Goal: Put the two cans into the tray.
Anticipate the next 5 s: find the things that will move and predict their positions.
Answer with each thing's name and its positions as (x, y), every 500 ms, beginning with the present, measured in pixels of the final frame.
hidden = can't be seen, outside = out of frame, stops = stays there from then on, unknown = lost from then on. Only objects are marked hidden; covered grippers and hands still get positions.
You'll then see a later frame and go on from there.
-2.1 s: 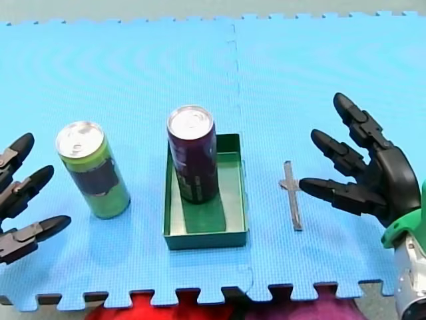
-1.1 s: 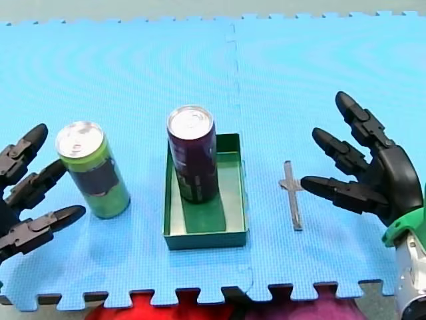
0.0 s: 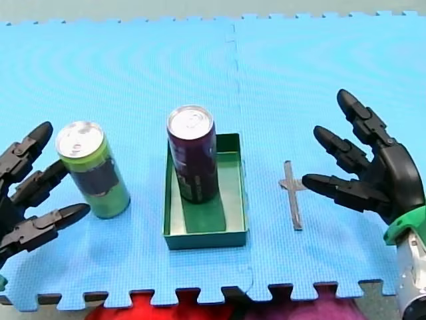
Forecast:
green drink can: (93, 169) (93, 169) (93, 169) (93, 169) (93, 169) (94, 169) (97, 170) (98, 169) (96, 169) (71, 157) (69, 156)
robot's left hand: (75, 175) (75, 170) (79, 160) (82, 156) (86, 157) (94, 160) (98, 161) (100, 160) (96, 157) (68, 138) (66, 137)
robot's right hand: (309, 152) (309, 152) (309, 151) (309, 149) (310, 146) (309, 145) (310, 144) (310, 146) (311, 145) (314, 141) (315, 139)

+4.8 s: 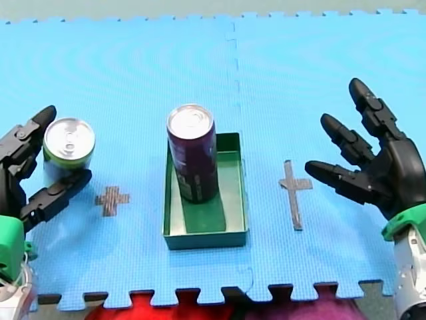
green drink can: (69, 155) (70, 157) (74, 161) (81, 163) (86, 158) (89, 148) (98, 143) (109, 139) (122, 142) (140, 149) (154, 156)
robot's left hand: (66, 136) (68, 137) (73, 134) (80, 138) (81, 130) (87, 121) (96, 114) (111, 112) (122, 113) (141, 120) (158, 127)
robot's right hand: (315, 140) (314, 139) (309, 144) (304, 154) (301, 160) (301, 158) (300, 158) (299, 157) (297, 156) stops

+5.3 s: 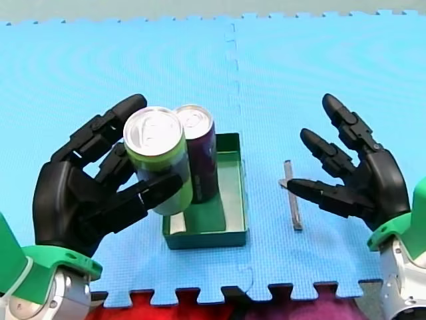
green drink can: (159, 160) (160, 160) (160, 160) (171, 169) (173, 171) (172, 172) (174, 174) (176, 178) (179, 181) stops
robot's left hand: (163, 132) (162, 132) (163, 132) (177, 143) (177, 143) (176, 145) (177, 147) (182, 150) (185, 155) stops

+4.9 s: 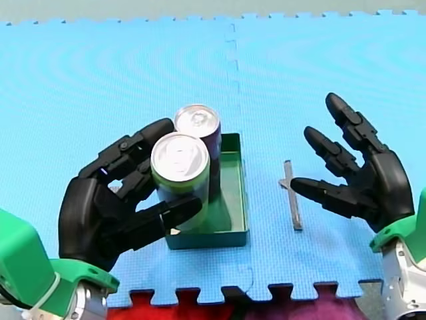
green drink can: (181, 180) (182, 183) (181, 185) (179, 187) (179, 184) (179, 183) (180, 186) (181, 190) (182, 192) stops
robot's left hand: (186, 153) (187, 156) (186, 158) (183, 164) (183, 158) (184, 157) (184, 161) (186, 168) (185, 168) (184, 172) (184, 172)

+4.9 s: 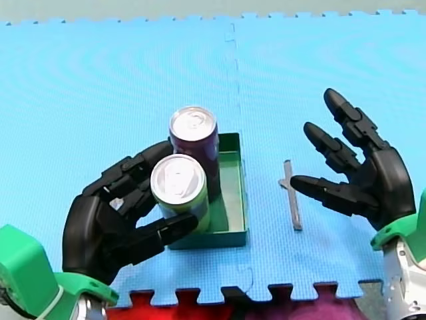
green drink can: (180, 194) (180, 195) (179, 194) (187, 194) (193, 194) (190, 193) stops
robot's left hand: (184, 172) (182, 172) (180, 172) (189, 176) (191, 183) (189, 193) (172, 199) (157, 197) (136, 205) (96, 203) (60, 191)

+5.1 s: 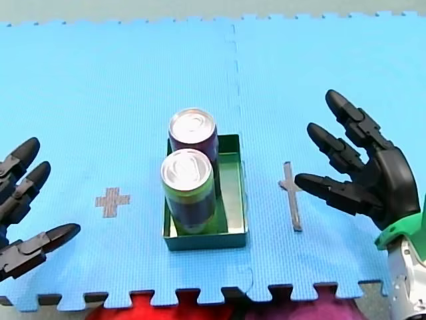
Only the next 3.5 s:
robot's left hand: (56, 188) (32, 179) (21, 169) (23, 164) (40, 160) (49, 160) (51, 162) (51, 164)
robot's right hand: (303, 149) (304, 151) (304, 151) (302, 153) (299, 155) (297, 157) stops

